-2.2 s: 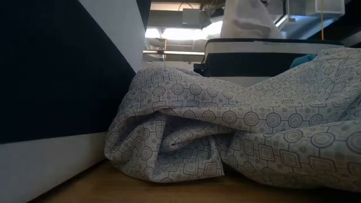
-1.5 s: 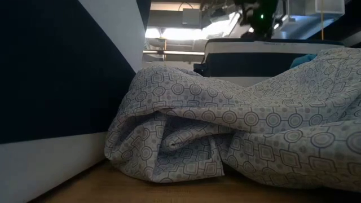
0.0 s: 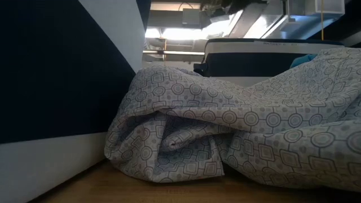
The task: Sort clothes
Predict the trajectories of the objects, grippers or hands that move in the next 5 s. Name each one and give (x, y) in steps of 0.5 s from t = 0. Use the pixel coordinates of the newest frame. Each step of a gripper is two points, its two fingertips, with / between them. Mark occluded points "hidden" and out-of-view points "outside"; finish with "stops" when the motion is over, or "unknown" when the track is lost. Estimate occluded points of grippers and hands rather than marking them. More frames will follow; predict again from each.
small white garment: hidden hidden hidden hidden hidden hidden hidden (198, 64) (207, 36) (223, 32) (240, 36)
black robot gripper: (222, 7)/(230, 15) (212, 37)/(220, 45) (201, 68)/(211, 76) (193, 97)/(203, 104) (195, 117)/(205, 123) (195, 106)/(202, 110) (196, 94)/(199, 97) (202, 54)/(205, 56) (213, 16)/(216, 18) (228, 16)/(231, 18) (244, 25)/(247, 27)

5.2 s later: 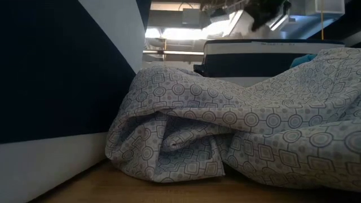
blue cloth: (294, 80) (294, 80) (294, 80) (294, 80) (294, 80) (294, 80) hidden hidden hidden (268, 59) (214, 24)
black robot gripper: (250, 29)/(253, 31) (249, 57)/(255, 60) (251, 58)/(259, 65) (252, 27)/(260, 36) (257, 18)/(263, 28) (262, 32)/(267, 42) (258, 75)/(263, 84) (256, 110)/(261, 117) (258, 112)/(262, 114) (258, 44)/(261, 46) outside

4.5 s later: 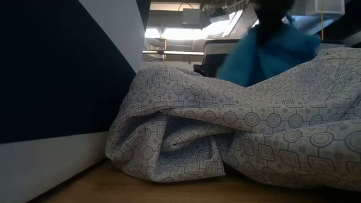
blue cloth: (268, 59) (214, 24) (182, 2) hidden hidden hidden hidden hidden hidden hidden hidden
black robot gripper: (258, 44)/(261, 46) outside outside outside outside outside outside (265, 25)/(267, 27) (241, 57)/(245, 61) (242, 66)/(250, 73) (299, 87)/(310, 97)

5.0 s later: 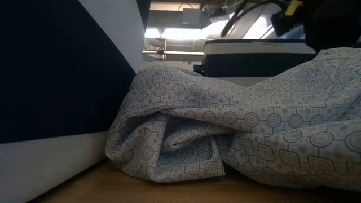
teal garment with strap: hidden hidden hidden hidden hidden (282, 75) (241, 40) (200, 6) hidden hidden hidden
black robot gripper: (299, 87)/(310, 97) (302, 97)/(312, 106) (305, 108)/(314, 115) (307, 116)/(315, 121) (305, 110)/(309, 113) (296, 80)/(300, 82) outside outside outside outside outside

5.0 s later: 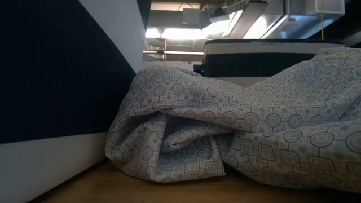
dark green garment: hidden hidden hidden hidden hidden hidden hidden hidden hidden (201, 65) (187, 48)
black robot gripper: outside outside outside (281, 48)/(290, 51) (248, 70)/(256, 76) (216, 94)/(225, 102) (207, 109)/(215, 114) (209, 110)/(213, 113) (214, 84)/(217, 87) (217, 55)/(220, 58) outside

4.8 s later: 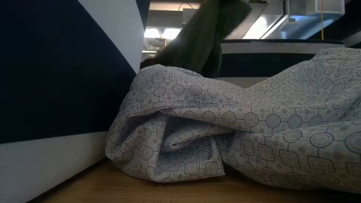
dark green garment: (193, 51) (178, 44) (175, 39) (179, 38) (179, 37) (174, 35) (169, 34) (171, 34) (170, 34) stops

